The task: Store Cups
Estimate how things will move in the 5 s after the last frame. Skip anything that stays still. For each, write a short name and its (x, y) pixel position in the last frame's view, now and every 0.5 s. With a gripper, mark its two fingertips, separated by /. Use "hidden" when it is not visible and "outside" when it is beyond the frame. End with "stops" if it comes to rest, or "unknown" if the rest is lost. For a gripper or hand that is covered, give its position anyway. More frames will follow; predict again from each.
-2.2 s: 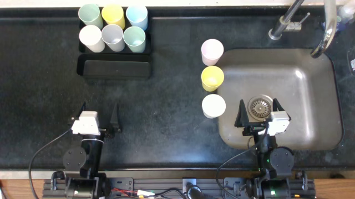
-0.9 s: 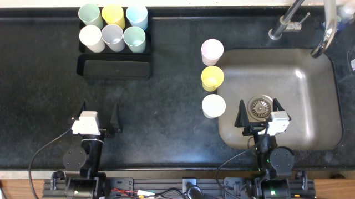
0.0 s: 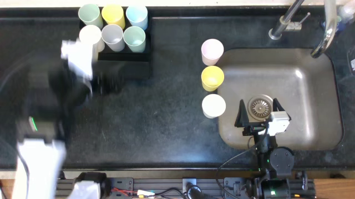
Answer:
pink cup: (212, 52) (212, 52) (212, 52) (212, 52) (211, 52) (208, 49) (170, 28) (105, 44) (81, 55) (86, 56) (88, 59)
robot's left gripper: (96, 56)/(125, 62) (187, 35)/(216, 30) (190, 55)/(215, 44) (184, 58)/(208, 47) (182, 61)/(206, 49) (196, 52)/(197, 52) (169, 43)/(170, 43) (70, 57)/(70, 57) (70, 65)/(70, 64) (77, 67)/(78, 66) (81, 69)/(81, 69)

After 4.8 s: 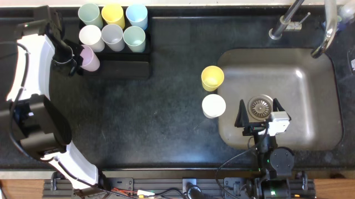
yellow cup: (212, 78) (212, 78) (212, 78) (212, 78) hidden (212, 78) (201, 76) (154, 66) (107, 56) (112, 58) (112, 62)
robot's left gripper: (79, 68)/(79, 67) (75, 80)/(87, 58) (95, 69)/(113, 47) (189, 73)/(217, 66) (189, 93)/(215, 85) (183, 86)/(208, 76) (197, 82)/(197, 82) (165, 65)/(165, 65) (99, 67)/(100, 66) (104, 67)/(104, 67) (105, 71)/(105, 71)

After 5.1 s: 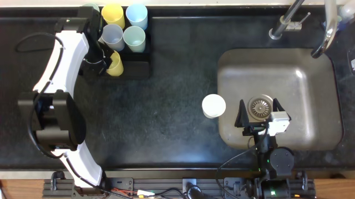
white cup: (214, 106) (214, 106) (214, 106) (214, 106) (214, 106) (214, 106) (214, 106) (214, 106) (214, 106) (214, 106) (213, 93)
robot's left gripper: (104, 72)/(105, 70) (97, 81)/(111, 60) (68, 135)/(88, 107) (92, 99)/(121, 103) (87, 102)/(117, 104) stops
robot's right gripper: (244, 101)/(275, 100) (244, 101)/(275, 100) (244, 101)/(275, 100) (244, 101)/(275, 100) (244, 101)/(275, 100) (244, 101)/(275, 100) (244, 101)/(275, 100) (247, 107)/(280, 104) (229, 109)/(257, 98) (220, 109)/(243, 96) (228, 103)/(232, 100)

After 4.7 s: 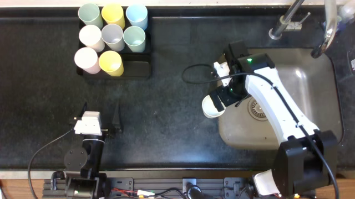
white cup: (214, 106) (212, 85) (185, 71) (141, 66) (137, 61) (137, 62) stops
robot's right gripper: (219, 107)/(242, 94) (229, 100)/(229, 100) (196, 60)/(196, 59) (152, 58)/(152, 58) (149, 57)/(149, 57) (148, 57)/(148, 57) (149, 61)/(150, 61) (141, 70)/(159, 52) (137, 43)/(160, 25) (242, 17)/(283, 8) (289, 81)/(329, 91)

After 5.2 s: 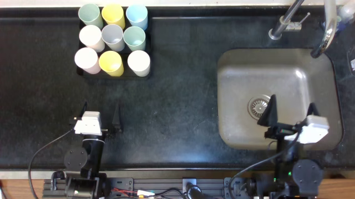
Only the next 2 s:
robot's right gripper: (276, 97)/(313, 105) (262, 99)/(295, 105) (260, 98)/(292, 104) (249, 100)/(280, 100) (246, 101)/(277, 100)

